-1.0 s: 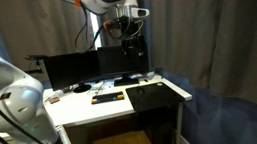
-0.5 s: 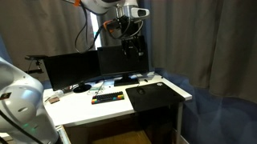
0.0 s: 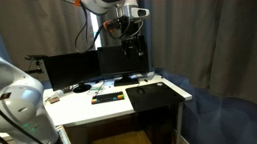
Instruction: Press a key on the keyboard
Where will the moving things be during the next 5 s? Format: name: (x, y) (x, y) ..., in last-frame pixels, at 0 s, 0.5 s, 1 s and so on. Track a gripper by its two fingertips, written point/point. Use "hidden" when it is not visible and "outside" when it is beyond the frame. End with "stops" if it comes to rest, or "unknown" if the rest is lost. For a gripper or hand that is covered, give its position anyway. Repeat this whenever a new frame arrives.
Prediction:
gripper: (141, 61)/(130, 59) (135, 60)/(124, 59) (114, 62)/(104, 61) (103, 66)/(93, 64) (104, 66)/(94, 64) (105, 69)/(95, 68) (107, 80)/(99, 79) (104, 87)/(102, 87) (105, 92)/(104, 92) (105, 93)/(105, 93) (107, 94)/(107, 94)

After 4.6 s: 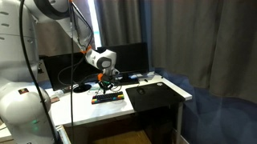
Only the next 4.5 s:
gripper: (105, 93)/(105, 93) (108, 94)/(108, 94) (111, 95)/(111, 95) (112, 97)/(112, 96) (113, 98)/(113, 98) (114, 98)/(114, 98) (115, 98)/(115, 98) (115, 97)/(115, 97) (115, 89)/(114, 89) (112, 83)/(105, 82)

